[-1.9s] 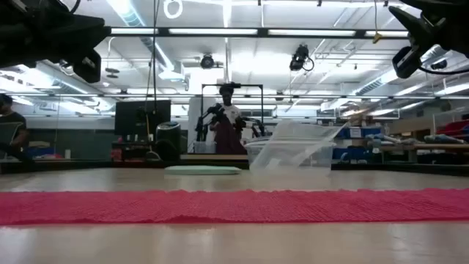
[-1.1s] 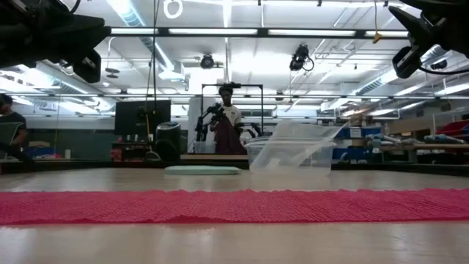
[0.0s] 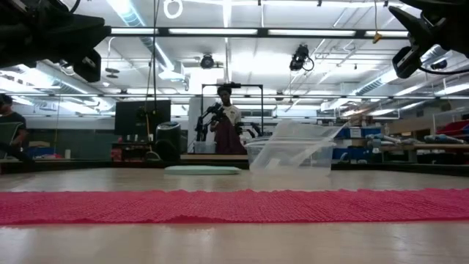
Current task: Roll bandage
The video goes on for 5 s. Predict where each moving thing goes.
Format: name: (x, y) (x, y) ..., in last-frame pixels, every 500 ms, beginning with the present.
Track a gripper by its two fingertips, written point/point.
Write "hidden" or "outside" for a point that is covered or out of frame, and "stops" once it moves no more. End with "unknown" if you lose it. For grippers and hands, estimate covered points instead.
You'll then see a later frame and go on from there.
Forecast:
robot's left gripper: (110, 27)/(104, 21) (108, 7)/(103, 2) (108, 8)/(102, 1) (110, 10)/(104, 2) (128, 11)/(124, 3) outside outside outside outside outside outside
robot's right gripper: outside/(388, 10) outside/(388, 10) outside/(388, 6) (387, 2)/(381, 11) (374, 2)/(367, 12) outside outside/(306, 7) (285, 30)/(282, 38) (286, 32)/(282, 42) (246, 44)/(242, 53) (231, 46)/(228, 55)

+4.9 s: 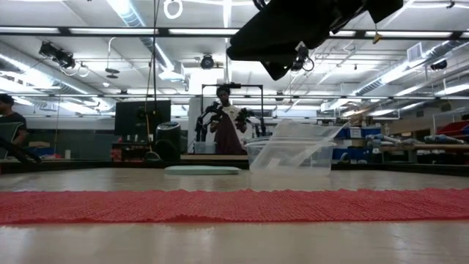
red bandage roll: (234, 206) (228, 204) (218, 199) (214, 197) stops
robot's left gripper: outside outside outside (11, 156)/(0, 158) outside outside outside (8, 54)/outside outside (44, 3)/outside outside
robot's right gripper: (232, 45)/(229, 54) (224, 56)/(222, 63) (221, 77)/(219, 83) (175, 94)/(174, 101) (167, 99)/(167, 105) (165, 95)/(165, 100) (159, 81)/(160, 87) (147, 41)/(148, 49) (146, 10)/(147, 18) outside/(122, 2) (28, 13)/(39, 25)

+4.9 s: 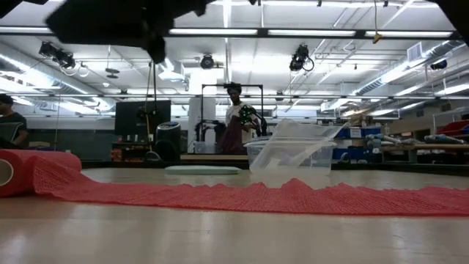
robot's left gripper: outside outside (8, 3)/outside outside outside outside outside outside outside outside outside
robot's right gripper: (47, 21)/(56, 32) (55, 66)/(61, 72) (63, 126)/(68, 127) (71, 143)/(75, 144) (78, 169)/(82, 169) (83, 172)/(86, 172) (53, 137)/(58, 138) (59, 135)/(63, 135) (95, 180)/(97, 179) (113, 157)/(116, 157) (72, 107)/(75, 108)

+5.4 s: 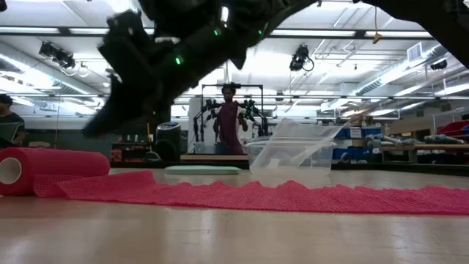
red bandage roll: (213, 194) (215, 193) (219, 193) (219, 193) (219, 193) (221, 193) stops
robot's left gripper: outside (28, 123)/(19, 122) (60, 130)/(54, 131) (79, 128)/(74, 128) (94, 128)/(89, 128) (108, 164)/(102, 167) (137, 168)/(132, 170) (149, 134)/(144, 135) (130, 133)/(124, 136) (119, 139)/(112, 143) (129, 135)/(124, 139)
robot's right gripper: (90, 140)/(93, 140) (123, 185)/(124, 184) (147, 138)/(148, 138) (173, 158)/(173, 159) (185, 137)/(185, 137) (212, 140)/(212, 141) (211, 146)/(212, 147) (203, 143)/(204, 143) (213, 144)/(214, 144) (227, 150)/(227, 151) (239, 165)/(238, 166)

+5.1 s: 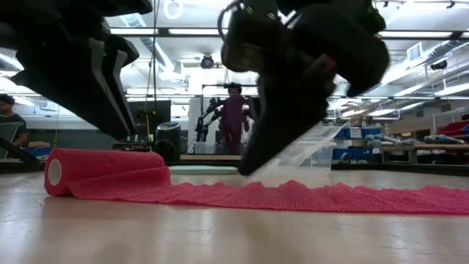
robot's left gripper: (134, 136)/(128, 139) (164, 173)/(159, 179) (203, 132)/(200, 133) (137, 134)/(131, 138) (134, 142)/(127, 146) (153, 153)/(148, 156) (144, 119)/(141, 120) (124, 134)/(121, 137) (132, 148)/(129, 150) (145, 154)/(143, 156) (163, 163)/(162, 164)
robot's right gripper: (251, 177)/(249, 178) (266, 190)/(263, 190) (248, 180)/(246, 181) (269, 192)/(266, 192) (284, 197)/(281, 197) (286, 198)/(282, 198) (281, 196)/(277, 196) (277, 195)/(274, 195) (268, 192)/(266, 192) (280, 194)/(277, 195) (291, 146)/(288, 149)

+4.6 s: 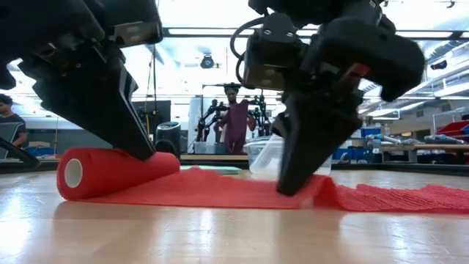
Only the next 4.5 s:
robot's left gripper: (150, 160)/(149, 162) (163, 163)/(162, 165) (187, 136)/(186, 135) (128, 135)/(122, 139) (128, 144)/(123, 148) (150, 151)/(145, 155) (180, 143)/(178, 146) (154, 120)/(148, 122) outside outside
robot's right gripper: (294, 194)/(291, 195) (267, 126)/(265, 130) (202, 97)/(203, 100) (200, 96)/(201, 99) (205, 101)/(205, 104) (207, 103)/(208, 106) (199, 90)/(200, 95) (195, 95)/(196, 99) (194, 93)/(195, 97) (191, 82)/(192, 86)

